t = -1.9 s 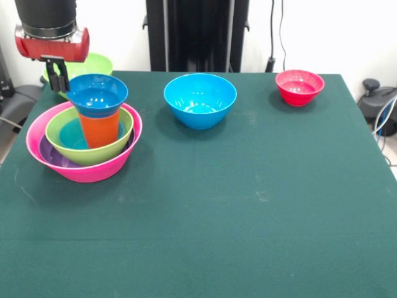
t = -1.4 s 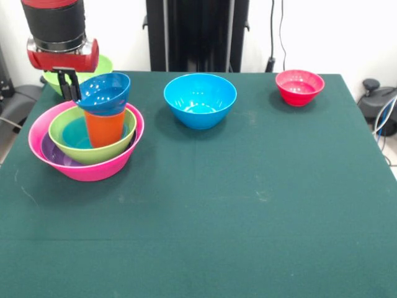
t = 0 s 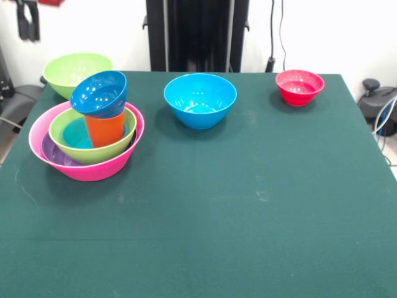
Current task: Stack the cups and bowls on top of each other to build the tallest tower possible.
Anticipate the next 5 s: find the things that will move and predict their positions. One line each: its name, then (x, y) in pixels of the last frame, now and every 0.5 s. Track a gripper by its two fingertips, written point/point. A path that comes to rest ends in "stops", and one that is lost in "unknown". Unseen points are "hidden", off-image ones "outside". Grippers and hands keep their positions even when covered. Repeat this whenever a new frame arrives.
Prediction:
gripper: (31, 34)/(31, 34) outside (47, 2)/(47, 2) (72, 25)/(72, 25) (91, 46)/(91, 46) (108, 61)/(108, 61) (121, 73)/(121, 73) (124, 78)/(124, 78) (124, 81)/(124, 81) (126, 86)/(126, 86) (126, 85)/(126, 85)

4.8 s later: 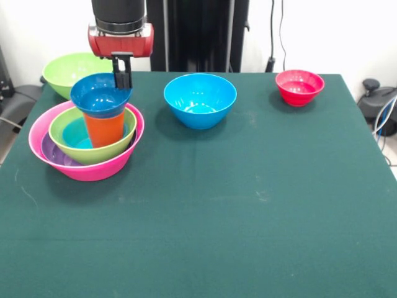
small dark blue bowl: (101, 95) (101, 95) (105, 94) (112, 94) (102, 94) (99, 94) stops
gripper: (126, 85)/(126, 85) (130, 88)/(130, 88) (136, 95)/(136, 95) (135, 92)/(135, 92) (106, 41)/(106, 41) (85, 7)/(85, 7) (89, 18)/(89, 18) (111, 41)/(111, 41) (143, 53)/(143, 53) (167, 59)/(167, 59) (182, 65)/(182, 65)

